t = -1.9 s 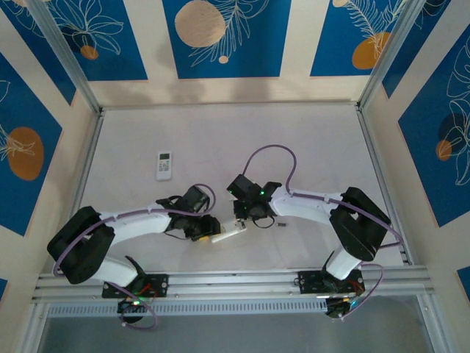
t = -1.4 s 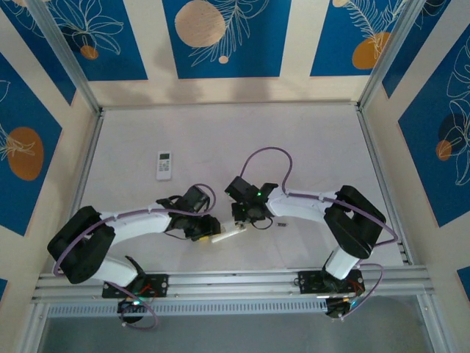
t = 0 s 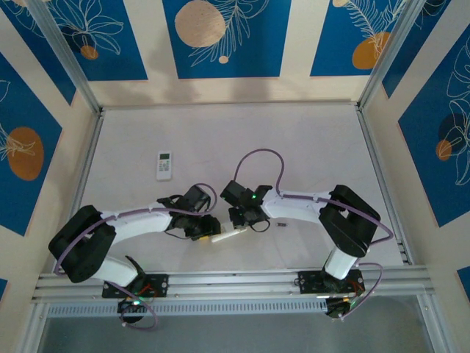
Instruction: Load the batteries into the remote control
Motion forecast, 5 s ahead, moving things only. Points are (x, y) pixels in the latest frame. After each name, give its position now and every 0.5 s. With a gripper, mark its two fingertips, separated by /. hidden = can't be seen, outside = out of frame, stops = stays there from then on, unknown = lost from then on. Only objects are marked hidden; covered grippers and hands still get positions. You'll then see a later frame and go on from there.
robot's right gripper: (240, 220)/(242, 219) (238, 217)/(240, 217) (239, 220)/(242, 219) (240, 220)/(243, 219) (242, 222)/(245, 221) (243, 225)/(249, 223) (243, 213)/(249, 213) (242, 218)/(246, 217) (241, 220)/(243, 219) stops

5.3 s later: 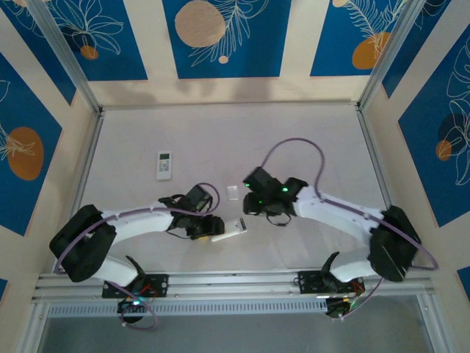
small black battery: (281, 224) (281, 224) (281, 224) (283, 228) (282, 228) (281, 227) hidden hidden hidden hidden (240, 226)
robot's left gripper: (208, 235)/(221, 232) (198, 221)/(218, 221) (200, 221)/(221, 221) (201, 220)/(222, 221) (201, 220)/(222, 221) (198, 210)/(217, 217) (195, 204)/(214, 214) (193, 203)/(212, 213) (188, 204)/(208, 212) (176, 209)/(198, 212) (175, 210)/(197, 212)
robot's right gripper: (249, 207)/(261, 207) (286, 217)/(296, 225) (282, 222)/(289, 229) (284, 225)/(288, 229) (271, 206)/(282, 209) (282, 218)/(282, 204) (286, 234)/(281, 223) (285, 232)/(282, 226) (260, 220)/(259, 216) (241, 225)/(242, 224) (242, 225)/(244, 224)

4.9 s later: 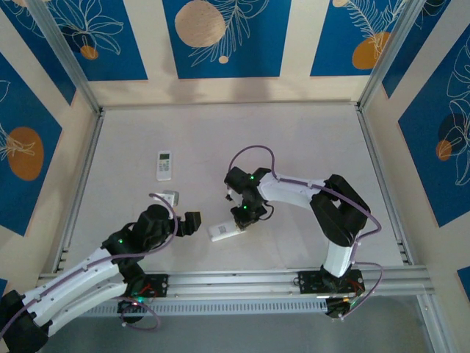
white battery cover: hidden hidden hidden hidden hidden (233, 193) (233, 193) (233, 193) (233, 193) (235, 190) (242, 176)
robot's left gripper: (175, 210)/(197, 212) (176, 211)/(198, 213) (193, 232)/(210, 233) (201, 234)/(216, 233) (204, 234)/(217, 233) (205, 233)/(215, 233) (194, 218)/(212, 219) (181, 203)/(203, 208) (179, 204)/(202, 210) (195, 197)/(214, 212) (236, 159)/(248, 189)
robot's right gripper: (243, 226)/(244, 225) (240, 225)/(244, 223) (241, 224)/(245, 223) (239, 227)/(243, 226) (240, 227)/(243, 226) (239, 226)/(241, 226) (240, 198)/(251, 196) (226, 178)/(242, 175) (227, 194)/(234, 193) (231, 189)/(231, 189) (241, 176)/(241, 176)

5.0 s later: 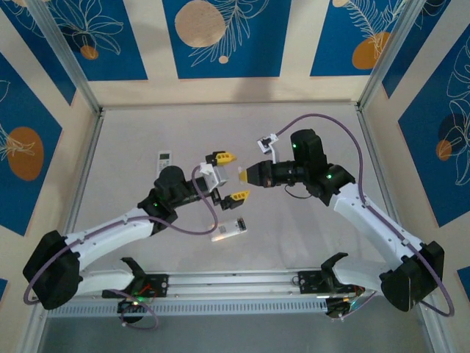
white battery cover: (242, 176) (242, 179) (242, 179) (247, 182) (251, 220) (248, 222) (247, 224) stops
robot's left gripper: (236, 159)/(248, 189) (245, 167)/(250, 192) (246, 173)/(248, 189) (243, 178)/(250, 189) (246, 212)/(252, 223) (242, 216)/(248, 228) (242, 217)/(248, 230) (241, 214)/(249, 229) (205, 196)/(224, 205) (200, 226)/(218, 225) (209, 230)/(222, 228)
robot's right gripper: (241, 176)/(241, 176) (239, 179)/(239, 179) (239, 181)/(240, 181) (296, 163)/(305, 171) (297, 175)/(307, 183) (297, 177)/(306, 185) (296, 176)/(305, 185) (296, 177)/(305, 186) (262, 205)/(272, 208) (244, 217)/(254, 216) (243, 221)/(252, 221)

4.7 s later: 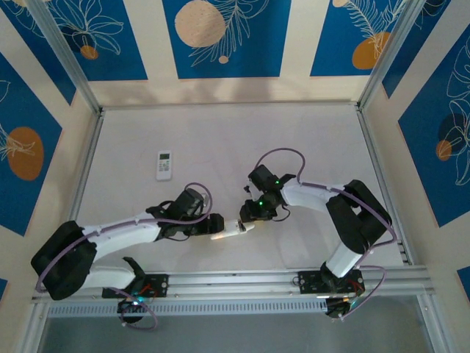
white remote control: (228, 229) (228, 230) (228, 230) (228, 230) (228, 230) (228, 230) (228, 230) (228, 230) (228, 230) (221, 216) (212, 218)
white battery cover: (248, 223) (245, 228) (245, 230) (245, 230) (244, 230) (242, 230) hidden hidden hidden hidden (216, 231)
robot's left gripper: (205, 228)/(222, 226) (209, 231)/(221, 228) (211, 231)/(218, 229) (210, 230)/(218, 229) (211, 230)/(218, 228) (211, 230)/(219, 228) (201, 216)/(219, 213) (181, 207)/(199, 201) (181, 215)/(199, 209) (189, 220)/(205, 212) (201, 215)/(205, 212)
robot's right gripper: (244, 220)/(253, 219) (242, 223)/(251, 224) (245, 231)/(255, 233) (246, 229)/(255, 230) (243, 229)/(250, 230) (239, 230)/(246, 230) (234, 218)/(250, 210) (237, 242)/(239, 220) (234, 238)/(233, 224) (223, 227)/(228, 215) (209, 225)/(216, 218)

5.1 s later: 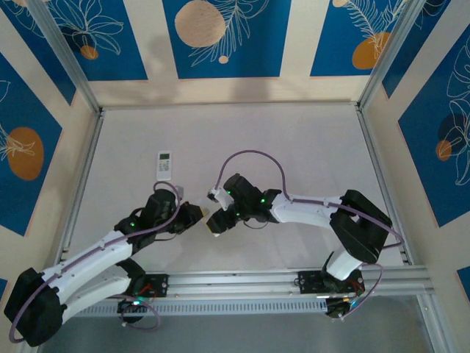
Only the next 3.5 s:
white remote control: (210, 220) (195, 208) (195, 193) (195, 178) (195, 163) stops
white battery cover: (216, 231) (198, 220) hidden hidden hidden hidden hidden hidden
robot's left gripper: (202, 214)/(203, 213) (190, 202)/(190, 202) (194, 160)/(195, 160) (188, 157)/(190, 157) (195, 156)/(210, 156) (153, 167)/(177, 166) (134, 184)/(159, 182) (141, 167)/(166, 169)
robot's right gripper: (208, 226)/(215, 219) (206, 213)/(217, 204) (232, 210)/(249, 209) (242, 213)/(259, 210) (258, 203)/(280, 202) (308, 183)/(332, 189) (298, 165)/(321, 165) (297, 163)/(321, 163)

